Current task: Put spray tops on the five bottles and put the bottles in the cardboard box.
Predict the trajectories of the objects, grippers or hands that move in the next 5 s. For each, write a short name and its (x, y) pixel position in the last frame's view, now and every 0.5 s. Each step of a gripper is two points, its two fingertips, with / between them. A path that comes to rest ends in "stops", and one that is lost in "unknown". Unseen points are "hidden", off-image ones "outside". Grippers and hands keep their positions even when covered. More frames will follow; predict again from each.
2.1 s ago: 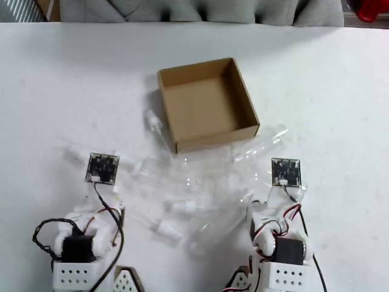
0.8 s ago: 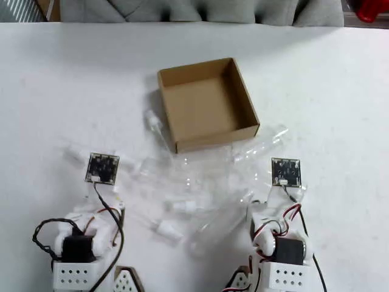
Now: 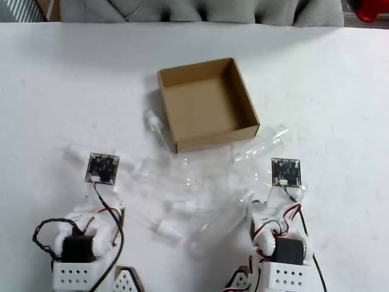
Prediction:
left gripper: (107, 190)/(113, 191) (118, 186)/(123, 189) (130, 183)/(133, 188) (137, 178)/(140, 184) (142, 170)/(150, 199) (160, 176)/(158, 219) (168, 168)/(166, 207) (177, 168)/(172, 206) (180, 168)/(175, 204) (179, 164)/(174, 198) (177, 162)/(173, 196)
right gripper: (267, 198)/(274, 198) (271, 198)/(277, 198) (274, 198)/(281, 198) stops

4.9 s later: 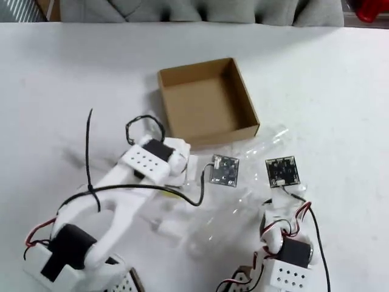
left gripper: (177, 162)/(173, 195) (176, 163)/(171, 199) (177, 164)/(171, 201) (181, 165)/(176, 201) (178, 165)/(177, 202) (173, 164)/(174, 203) (173, 164)/(175, 205) (173, 164)/(175, 203) (173, 164)/(175, 197) (172, 163)/(175, 196) (165, 164)/(173, 195)

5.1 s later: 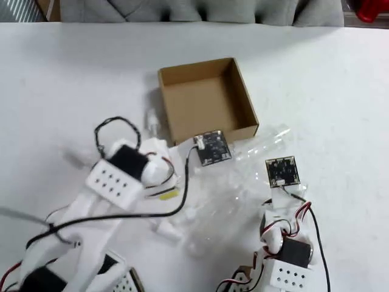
clear plastic bottle: (162, 175) (123, 165) (79, 162) (64, 160) (60, 159) (58, 158) (57, 157) (60, 134) (50, 107) (41, 99) (40, 99)
white spray top: (162, 228) (162, 228) (162, 228) (162, 228) (162, 228) (162, 228) (162, 228) (162, 228) (183, 217) hidden hidden
left gripper: (163, 164)/(173, 195) (117, 153)/(139, 171) (69, 159)/(94, 162) (54, 159)/(79, 156) (50, 158)/(75, 154) (48, 156)/(73, 153) (46, 156)/(72, 153) (48, 156)/(65, 154) (49, 156)/(60, 155) (48, 157)/(59, 155) (46, 157)/(57, 155)
right gripper: (274, 198)/(281, 198) (274, 198)/(281, 198) (270, 194)/(284, 190) (243, 187)/(261, 177) (209, 200)/(224, 185) (180, 228)/(190, 209) (165, 243)/(171, 223) (167, 239)/(171, 224) (187, 225)/(192, 214) (229, 213)/(235, 203) (275, 207)/(282, 198)

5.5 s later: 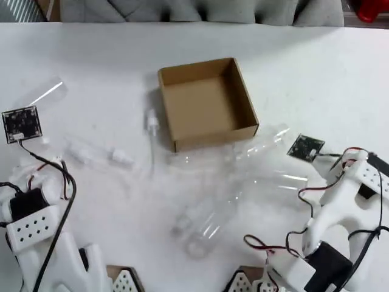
clear plastic bottle: (40, 99) (40, 99) (40, 99) (40, 99) (40, 100) (49, 106) (62, 116) (67, 132) (66, 142) stops
white spray top: (83, 156) (83, 156) (83, 156) (83, 156) (83, 156) (83, 156) (82, 158) (79, 165) stops
white spray top: (116, 157) (116, 157) (116, 157) (116, 157) (116, 157) (116, 157) (115, 158) (109, 164) stops
left gripper: (45, 158)/(55, 156) (33, 140)/(45, 137) (21, 121)/(35, 118) (18, 107)/(35, 102) (26, 102)/(45, 95) (37, 104)/(56, 97) (49, 111)/(67, 107) (55, 123)/(74, 119) (52, 129)/(72, 125) (38, 129)/(59, 125) (36, 142)/(56, 135)
right gripper: (321, 201)/(328, 192) (325, 208)/(333, 200) (327, 215)/(335, 208) (320, 219)/(329, 212) (315, 222)/(323, 214) (312, 223)/(321, 215) stops

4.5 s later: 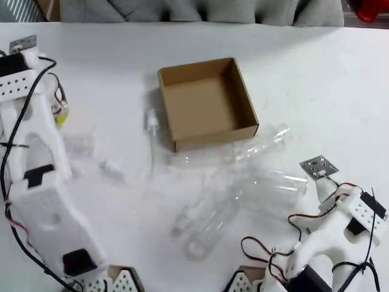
clear plastic bottle: (66, 145) (66, 145) (66, 145) (65, 147) (63, 155) (66, 150) (80, 136) (91, 126) (93, 135) (87, 136) (85, 135)
white spray top: (78, 167) (78, 167) (78, 167) (76, 169) (69, 181) (64, 201) hidden hidden hidden hidden hidden
left gripper: (38, 129)/(59, 125) (36, 142)/(56, 135) (46, 154)/(64, 135) (41, 164)/(55, 134) (46, 163)/(55, 136) (44, 152)/(62, 132) (60, 131)/(84, 117) (72, 116)/(100, 109) (75, 118)/(104, 115) (71, 120)/(99, 117) (69, 120)/(97, 115)
right gripper: (312, 223)/(320, 216) (311, 223)/(319, 216) (309, 224)/(318, 216) (305, 224)/(314, 215) (305, 224)/(314, 215) (305, 224)/(314, 215) (288, 219)/(305, 206) (265, 208)/(285, 193) (228, 173)/(249, 158) (166, 140)/(185, 126) (146, 131)/(167, 120)

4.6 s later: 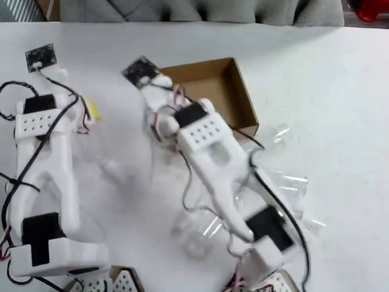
clear plastic bottle: (85, 135) (85, 134) (85, 134) (87, 135) (90, 130) (94, 121) (100, 118) (105, 115) (109, 115) (121, 116) (131, 117)
white spray top: (153, 131) (153, 131) (153, 131) (153, 131) (152, 130) (155, 126) (162, 121) (169, 116) (177, 111) (183, 99) (185, 86)
left gripper: (69, 120)/(98, 117) (69, 119)/(97, 115) (69, 119)/(97, 113) (70, 119)/(98, 113) (73, 116)/(101, 112) (79, 111)/(107, 109) (85, 109)/(114, 107) (91, 107)/(121, 105) (94, 105)/(126, 103) (107, 105)/(140, 106) (119, 106)/(152, 111)
right gripper: (152, 134)/(171, 120) (145, 130)/(165, 119) (140, 126)/(161, 119) (145, 125)/(160, 121) (146, 123)/(158, 119) (148, 116)/(160, 113) (155, 109)/(167, 106) (162, 102)/(173, 98) (168, 94)/(181, 92) (175, 82)/(190, 82) (179, 69)/(196, 70)

